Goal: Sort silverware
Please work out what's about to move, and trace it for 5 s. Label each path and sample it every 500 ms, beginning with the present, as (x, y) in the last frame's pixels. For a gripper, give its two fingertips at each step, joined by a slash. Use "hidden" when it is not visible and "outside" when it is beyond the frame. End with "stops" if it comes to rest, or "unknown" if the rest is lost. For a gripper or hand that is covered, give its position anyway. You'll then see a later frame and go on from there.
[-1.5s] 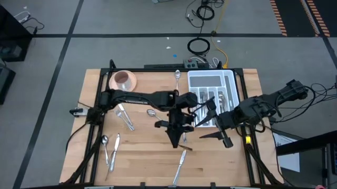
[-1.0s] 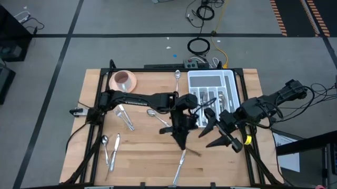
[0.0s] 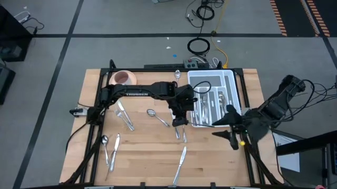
silver fork: (197, 124) (195, 127) (194, 130) (193, 130) (196, 128) (206, 115) (209, 109) (208, 110) (206, 109) stops
robot's left gripper: (187, 124)/(187, 124) (183, 126)/(183, 126) (184, 129)/(184, 129) (184, 128)/(184, 128) (182, 126)/(182, 131) (181, 110)/(181, 117) (182, 106)/(183, 113) (185, 105)/(186, 112) (186, 104)/(186, 111) stops
robot's right gripper: (212, 133)/(212, 125) (202, 137)/(202, 129) (201, 136)/(201, 130) (201, 133)/(201, 133) (202, 130)/(202, 130) (208, 118)/(208, 118) (208, 107)/(208, 107) (206, 111)/(206, 111) stops

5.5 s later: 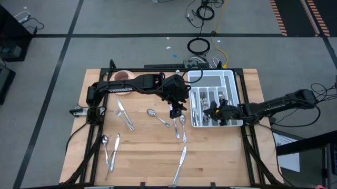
large silver spoon: (157, 118) (157, 118) (157, 118) (157, 118) (157, 118) (157, 118) (159, 116) hidden hidden (171, 67) (168, 69)
robot's left gripper: (186, 102)/(186, 109) (186, 102)/(186, 109) (184, 103)/(185, 110) (161, 114)/(161, 120) (160, 109)/(158, 115) (158, 111)/(155, 117) (154, 115)/(153, 118) (164, 108)/(164, 108) (173, 79)/(173, 80) (174, 70)/(174, 71) (170, 70)/(170, 71)
robot's right gripper: (203, 112)/(205, 114) (205, 114)/(207, 116) (207, 108)/(210, 108) (221, 114)/(224, 112) (218, 117)/(221, 114) (218, 117)/(221, 114) (219, 118)/(222, 115) (210, 109)/(213, 106) (206, 94)/(208, 92) (202, 94)/(204, 88) (215, 70)/(216, 69)

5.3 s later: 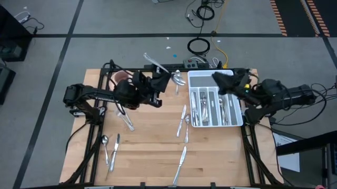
large silver spoon: (166, 70) (171, 72) (173, 74) (175, 75) (176, 75) (177, 76) (201, 60) (213, 78) (219, 94) (218, 100) (219, 101)
robot's left gripper: (171, 73)/(171, 74) (176, 75)/(176, 76) (178, 78)/(178, 78) (179, 79)/(179, 79) (182, 79)/(182, 80) (183, 80)/(183, 82) (185, 84)/(184, 91) (189, 104)/(187, 108) (186, 108)/(183, 112) (182, 113)/(179, 116) (179, 118)/(175, 120)
robot's right gripper: (215, 72)/(212, 74) (202, 80)/(199, 82) (195, 84)/(191, 86) (190, 86)/(187, 87) (188, 88)/(187, 89) (187, 88)/(187, 88) (202, 73)/(202, 73) (218, 90)/(218, 90) (237, 92)/(237, 92) (226, 93)/(226, 93) (225, 91)/(225, 91)

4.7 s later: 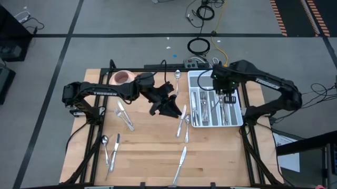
large silver spoon: (219, 101) (219, 100) (229, 109) (227, 110) (223, 109) stops
robot's left gripper: (181, 115)/(178, 118) (178, 118)/(174, 121) (176, 115)/(171, 117) (176, 108)/(173, 110) (177, 99)/(173, 101) (176, 96)/(173, 98) (176, 96)/(173, 98) (165, 72)/(161, 76) (119, 79)/(119, 84) (108, 104)/(111, 104) (133, 118)/(135, 119)
robot's right gripper: (225, 91)/(225, 91) (226, 89)/(226, 89) (237, 98)/(237, 98) (236, 98)/(236, 98) (226, 97)/(226, 97) (223, 98)/(223, 97) (221, 98)/(220, 94) (210, 80)/(211, 75) (213, 85)/(213, 80) (212, 92)/(211, 87) (212, 98)/(212, 93)

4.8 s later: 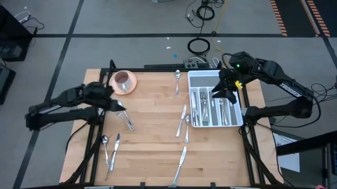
silver fork: (110, 165) (110, 165) (110, 164) (110, 162) (111, 160) (113, 155) (133, 138) (164, 114) (188, 102) (202, 100) (202, 102)
robot's left gripper: (123, 110)/(126, 110) (130, 138)/(133, 140) (114, 150)/(119, 151) (108, 156)/(113, 158) (110, 155)/(111, 156) (119, 156)/(119, 156) (139, 119)/(139, 119) (167, 99)/(167, 99) (191, 93)/(191, 93) (202, 92)/(202, 92) (202, 91)/(202, 91)
robot's right gripper: (212, 97)/(212, 92) (212, 98)/(211, 94) (212, 98)/(211, 94) (212, 98)/(212, 94) (212, 98)/(211, 94) (212, 98)/(211, 93) (212, 99)/(211, 94) (220, 101)/(218, 96) (223, 97)/(221, 91) stops

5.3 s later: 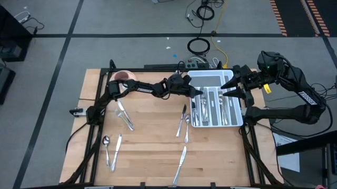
silver fork: (202, 101) (203, 106) (203, 107) stops
robot's left gripper: (203, 93)/(203, 93) (203, 99)/(203, 99) (204, 99)/(204, 99) (203, 99)/(203, 100) (202, 100)/(204, 100) (206, 91)/(207, 92) (160, 107)/(162, 111) (148, 130)/(151, 135) (141, 133)/(144, 137) (133, 138)/(135, 143) (130, 141)/(132, 147)
robot's right gripper: (222, 94)/(220, 88) (222, 94)/(220, 88) (222, 94)/(220, 88) (222, 94)/(220, 88) (222, 95)/(220, 89) (223, 95)/(220, 89) (223, 95)/(221, 89) (210, 117)/(208, 112) (196, 145)/(191, 140) (179, 167)/(173, 164) (180, 175)/(175, 172)

